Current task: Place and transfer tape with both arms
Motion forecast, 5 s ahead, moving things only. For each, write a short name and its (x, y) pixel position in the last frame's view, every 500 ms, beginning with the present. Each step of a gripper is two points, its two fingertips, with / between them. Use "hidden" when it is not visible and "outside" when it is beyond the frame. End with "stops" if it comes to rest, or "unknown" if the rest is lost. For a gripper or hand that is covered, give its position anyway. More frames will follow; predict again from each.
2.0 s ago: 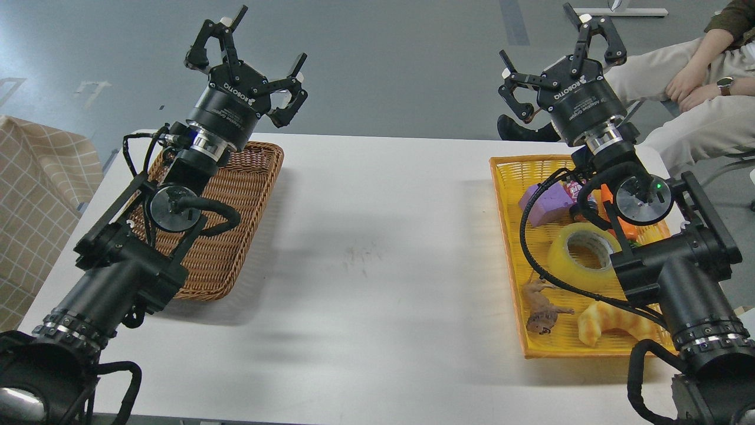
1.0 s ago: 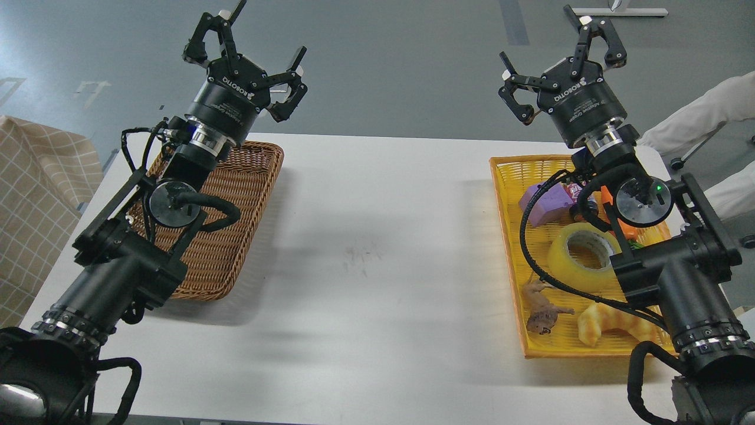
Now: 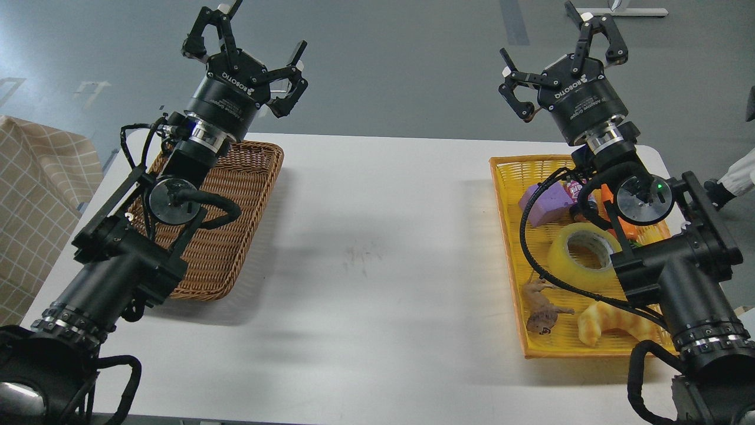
robot's right gripper: (569, 4)/(508, 46) (568, 6)/(508, 48) (568, 7)/(508, 49) (567, 10)/(507, 51) (566, 10)/(507, 52) (532, 33)/(485, 82) (512, 78)/(506, 132) (527, 130)/(557, 158) (592, 187)/(636, 202) (608, 219)/(655, 224) (603, 235)/(636, 240)

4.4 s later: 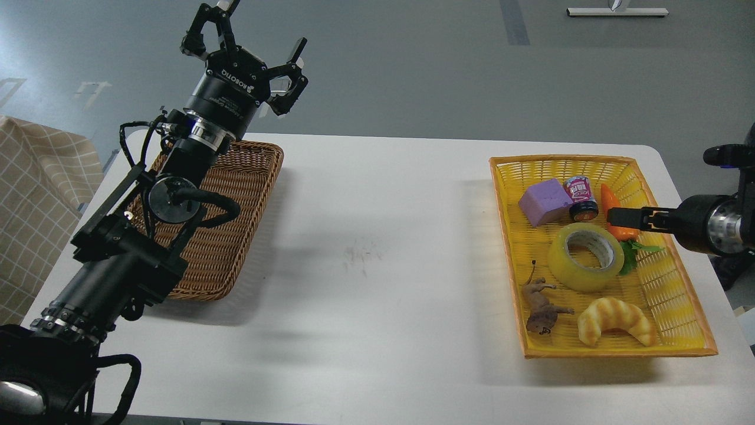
yellow tape roll: (586, 256) (586, 256) (586, 256) (583, 257) (578, 240) (557, 174) (473, 210) (397, 250) (395, 253) stops
robot's right gripper: (608, 215)/(656, 220) (604, 235)/(638, 240) (593, 238)/(622, 243) (599, 255)/(601, 256) (600, 240)/(600, 240) (574, 168)/(574, 168) (468, 173)/(468, 173) (418, 241)/(418, 241) (399, 251)/(422, 242) (385, 231)/(427, 217) (407, 116)/(449, 124)

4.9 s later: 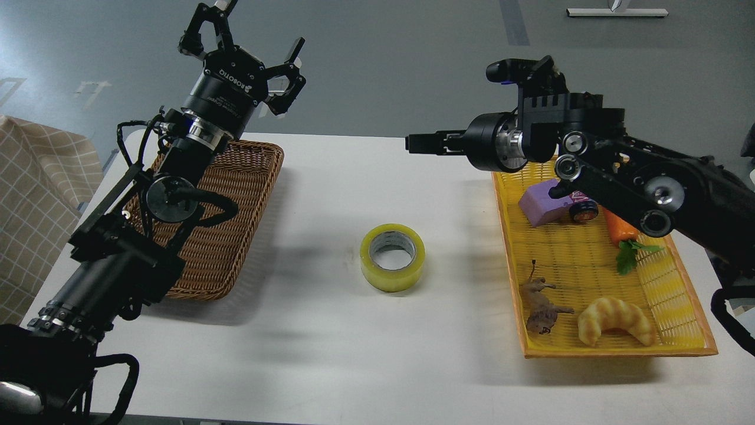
robot's left gripper: outside/(296, 37) outside/(296, 38) outside/(301, 48) (291, 9)/(315, 62) (360, 86)/(334, 104) (396, 171)/(362, 149) (395, 218)/(364, 192) (385, 224)/(349, 204) (392, 230)/(355, 212) (396, 246)/(361, 227) (371, 236)/(371, 236)
robot's right gripper: (407, 144)/(451, 144) outside/(483, 31) outside/(499, 2) outside/(511, 39) (594, 28)/(533, 77) (617, 70)/(558, 111) (627, 82)/(567, 121) (627, 83)/(568, 122) (628, 85)/(568, 124) stops

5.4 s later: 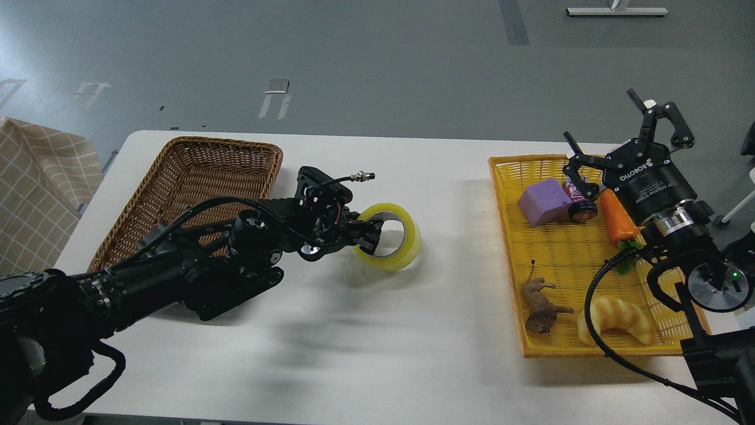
yellow tape roll: (387, 237) (321, 213) (255, 188) (210, 190) (192, 220) (195, 224) stops
robot's left gripper: (376, 222)/(376, 222) (345, 130)/(345, 130) (245, 136)/(245, 136) (186, 180)/(186, 180) (185, 208)/(185, 208) (198, 214)/(174, 202) (228, 116)/(195, 107) outside/(248, 11) outside/(323, 14) outside/(292, 8) outside/(291, 32)
robot's right gripper: (631, 92)/(572, 129) (630, 92)/(571, 130) (631, 90)/(571, 128) (628, 90)/(568, 128) (621, 93)/(562, 131) (621, 99)/(563, 136) (623, 99)/(564, 136) (627, 89)/(567, 126) (632, 74)/(571, 113) (657, 21)/(590, 68) outside/(560, 52)

